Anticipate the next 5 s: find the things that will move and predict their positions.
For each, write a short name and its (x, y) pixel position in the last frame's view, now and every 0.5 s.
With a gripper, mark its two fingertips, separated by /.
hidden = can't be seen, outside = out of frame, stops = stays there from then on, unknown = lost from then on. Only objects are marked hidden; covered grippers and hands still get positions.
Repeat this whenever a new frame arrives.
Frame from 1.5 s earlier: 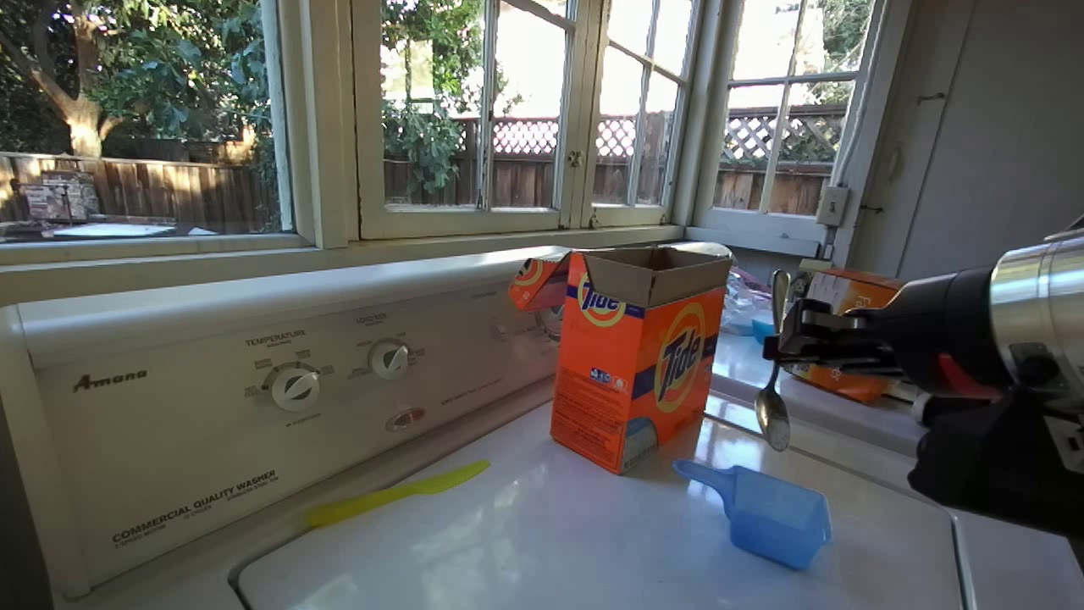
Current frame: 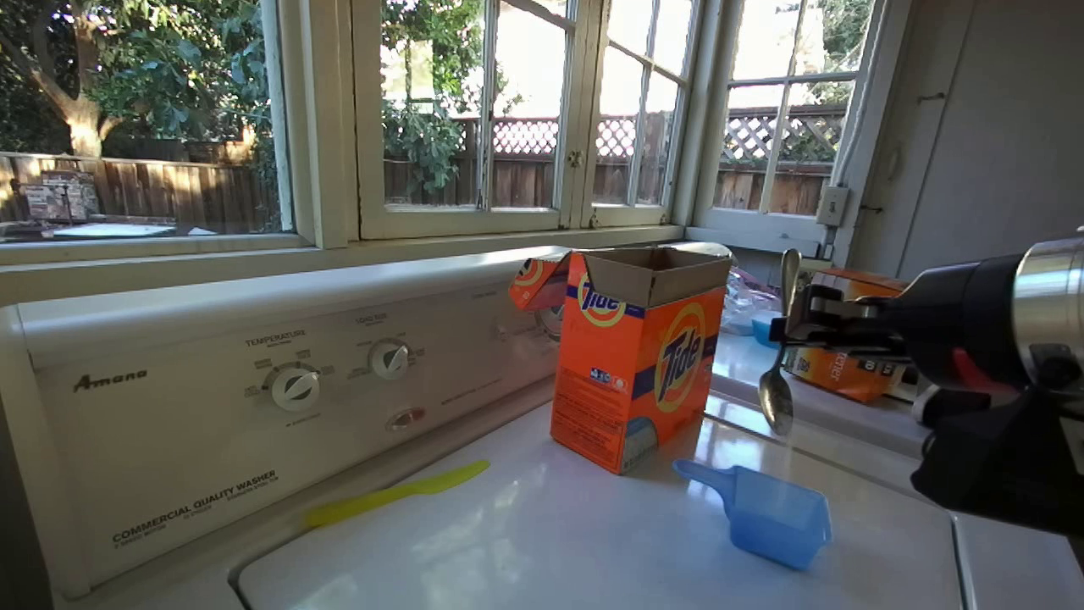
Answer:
metal spoon: (781, 346) (785, 341) (789, 336) (793, 332) (798, 324) (804, 318) (810, 316) (814, 317) (817, 317) (818, 313) (817, 305)
gripper: (779, 332)/(771, 330) (781, 329)/(773, 327) (785, 324)/(778, 321) (791, 318)/(784, 315) (795, 313)/(788, 311) (804, 303)/(796, 301) (809, 302)/(801, 300) (811, 304)/(803, 301) (815, 304)/(807, 302) (817, 300)/(809, 298) (816, 289)/(808, 286)

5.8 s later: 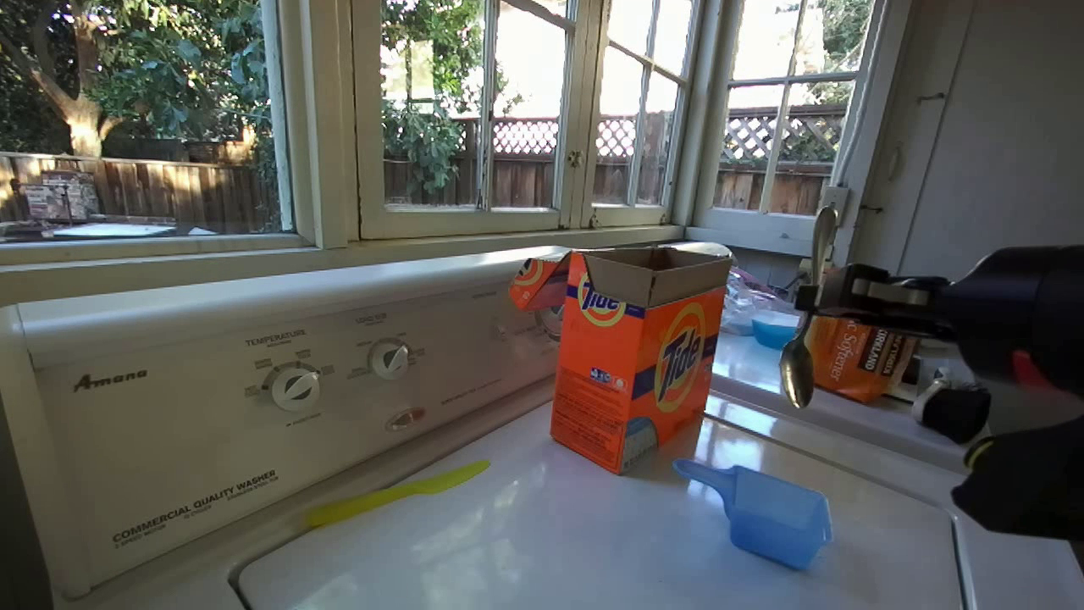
metal spoon: (808, 312) (805, 317) (802, 323) (806, 337) (814, 356) (828, 381) (850, 418) (874, 455) (888, 478) (887, 490) (880, 502)
gripper: (806, 299)/(798, 296) (798, 312)/(790, 310) (798, 311)/(790, 308) (797, 321)/(789, 318) (809, 339)/(801, 336) (824, 365)/(815, 362) (847, 410)/(839, 406) (871, 447)/(862, 444) (885, 465)/(876, 461) (889, 484)/(880, 480) (880, 499)/(871, 494)

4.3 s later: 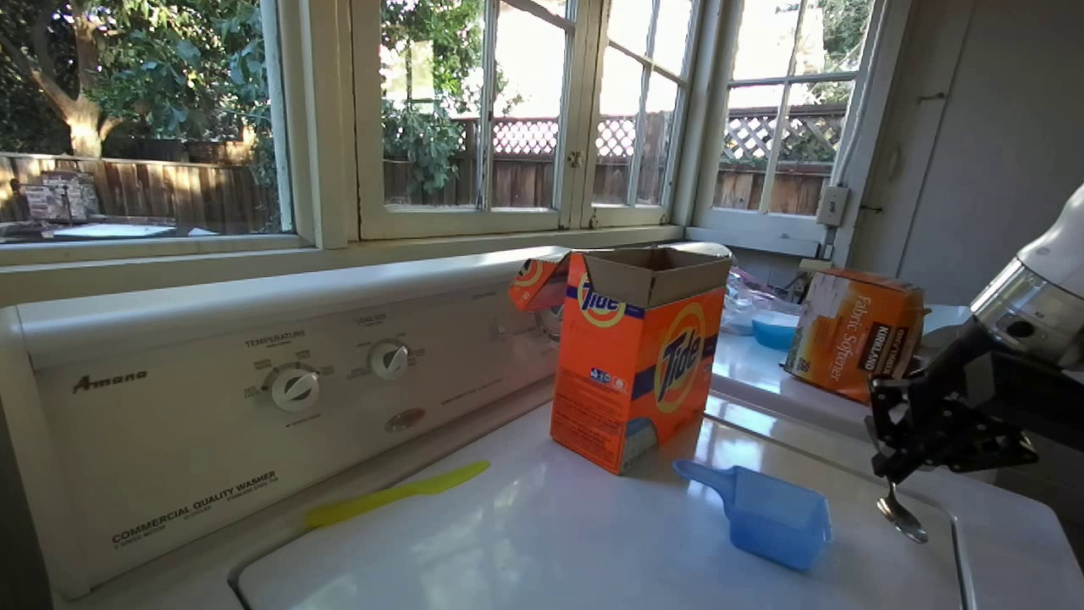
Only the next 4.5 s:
metal spoon: (891, 485) (883, 496) (876, 508) (872, 511) stops
gripper: (887, 474)/(878, 470) (887, 494)/(877, 490) (873, 502)/(864, 498) (865, 506)/(856, 502) (865, 507)/(850, 500) (892, 513)/(825, 482) (904, 498)/(815, 455) (919, 497)/(833, 470) (921, 475)/(844, 468) (937, 404)/(865, 406)

